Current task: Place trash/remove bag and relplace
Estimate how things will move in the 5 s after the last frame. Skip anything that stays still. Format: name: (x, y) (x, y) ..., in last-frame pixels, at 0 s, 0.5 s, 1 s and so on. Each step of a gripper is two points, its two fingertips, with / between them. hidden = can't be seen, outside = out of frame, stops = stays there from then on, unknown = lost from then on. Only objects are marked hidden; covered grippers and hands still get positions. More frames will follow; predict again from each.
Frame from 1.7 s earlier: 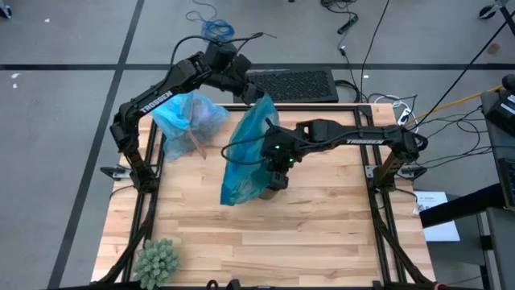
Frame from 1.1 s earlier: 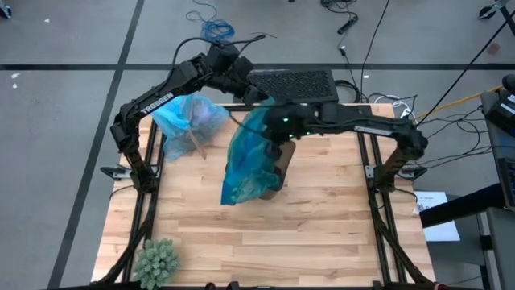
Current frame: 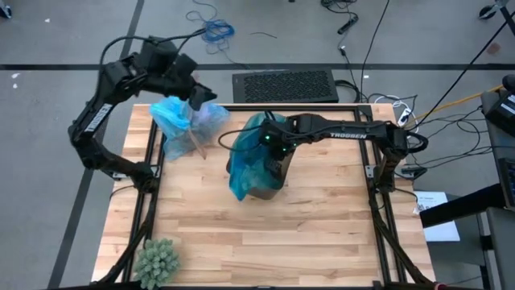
robot's left gripper: (211, 91)/(216, 95) (205, 110)/(210, 115) (216, 124)/(220, 130) (218, 142)/(221, 150) (214, 146)/(218, 154) (204, 142)/(206, 145) (203, 138)/(204, 139) (211, 140)/(211, 140) (219, 159)/(219, 163) (226, 156)/(227, 171) (223, 154)/(224, 157)
robot's right gripper: (271, 155)/(271, 155) (271, 147)/(271, 147) (270, 145)/(270, 137) (266, 151)/(265, 140) (251, 166)/(247, 155) (235, 171)/(231, 164) (236, 177)/(236, 177) (251, 178)/(251, 178) (254, 186)/(254, 186) stops

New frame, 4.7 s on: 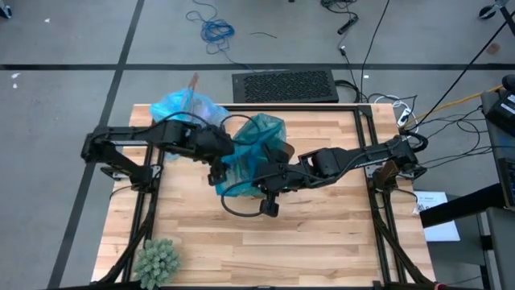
robot's left gripper: (227, 152)/(229, 167) (222, 154)/(222, 154) (220, 149)/(220, 149) (215, 154)/(215, 154) (219, 155)/(219, 155) (215, 154)/(215, 154) (221, 160)/(221, 160) stops
robot's right gripper: (253, 185)/(253, 185) (254, 184)/(254, 184) (271, 186)/(271, 186) (270, 190)/(270, 190) (273, 193)/(273, 193) (272, 199)/(272, 199) (268, 199)/(268, 199) (257, 151)/(266, 147) (263, 149)/(270, 147) (291, 141)/(291, 141) (295, 149)/(295, 149)

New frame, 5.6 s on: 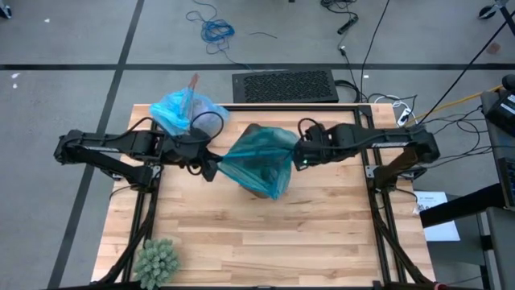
robot's left gripper: (222, 159)/(222, 159) (221, 152)/(221, 152) (220, 155)/(220, 155) (221, 153)/(221, 153) (223, 161)/(228, 165) (224, 158)/(230, 164) (222, 163)/(228, 170) (223, 160)/(228, 168) (229, 154)/(229, 163) (243, 162)/(242, 168) (254, 173)/(254, 174)
robot's right gripper: (314, 152)/(314, 152) (303, 139)/(303, 139) (296, 144)/(296, 144) (301, 141)/(301, 141) (297, 147)/(304, 144) (294, 142)/(305, 135) (298, 145)/(308, 138) (291, 142)/(299, 133) (272, 146)/(273, 131) (260, 145)/(260, 145) (254, 131)/(254, 131)

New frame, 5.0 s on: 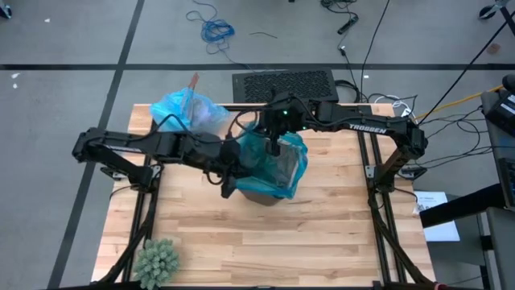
robot's left gripper: (254, 173)/(254, 174) (247, 187)/(247, 187) (239, 189)/(239, 189) (235, 182)/(235, 182) (227, 162)/(227, 163) (238, 157)/(237, 167) (240, 172)/(237, 182) (242, 170)/(240, 180) (235, 182)/(235, 183) (232, 192)/(232, 192) (227, 190)/(227, 190)

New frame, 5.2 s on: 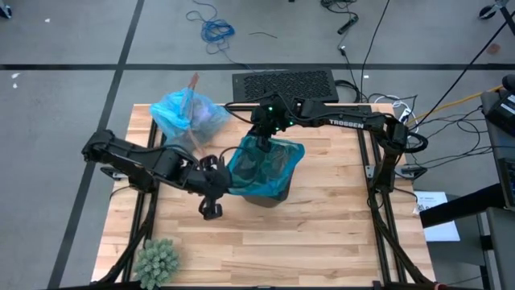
robot's left gripper: (227, 192)/(227, 192) (237, 194)/(237, 194) (240, 194)/(240, 194) (242, 192)/(242, 192) (242, 197)/(242, 197) (242, 197)/(242, 197) (243, 198)/(243, 198) (243, 198)/(243, 198) (243, 198)/(243, 198) (243, 198)/(243, 198) (242, 204)/(242, 208)
robot's right gripper: (250, 132)/(250, 132) (251, 132)/(251, 132) (252, 134)/(252, 134) (254, 129)/(254, 129) (258, 125)/(259, 121) (274, 118)/(276, 110) (300, 139)/(301, 133) (306, 135)/(308, 131) (310, 150)/(311, 146) (313, 158)/(313, 153) (311, 162)/(310, 156)

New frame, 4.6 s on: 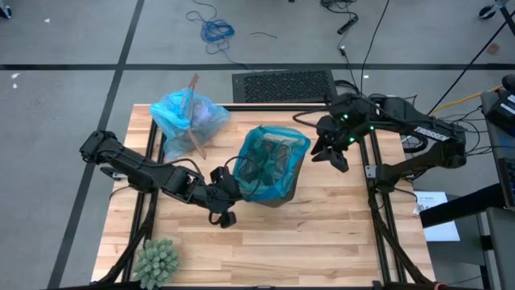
robot's left gripper: (243, 199)/(243, 199) (242, 204)/(242, 209) (244, 201)/(245, 211) (244, 202)/(246, 213) (243, 199)/(244, 211) (239, 193)/(241, 205) (237, 173)/(240, 184) (250, 167)/(251, 169) (262, 152)/(262, 152) (264, 160)/(264, 160) (259, 159)/(259, 159)
robot's right gripper: (311, 160)/(311, 155) (311, 162)/(310, 156) (311, 162)/(310, 156) (311, 162)/(310, 157) (311, 162)/(310, 157) (311, 162)/(310, 157) (311, 162)/(310, 157) (303, 175)/(300, 169) (286, 189)/(280, 177) (285, 191)/(284, 188) (294, 200)/(294, 200)

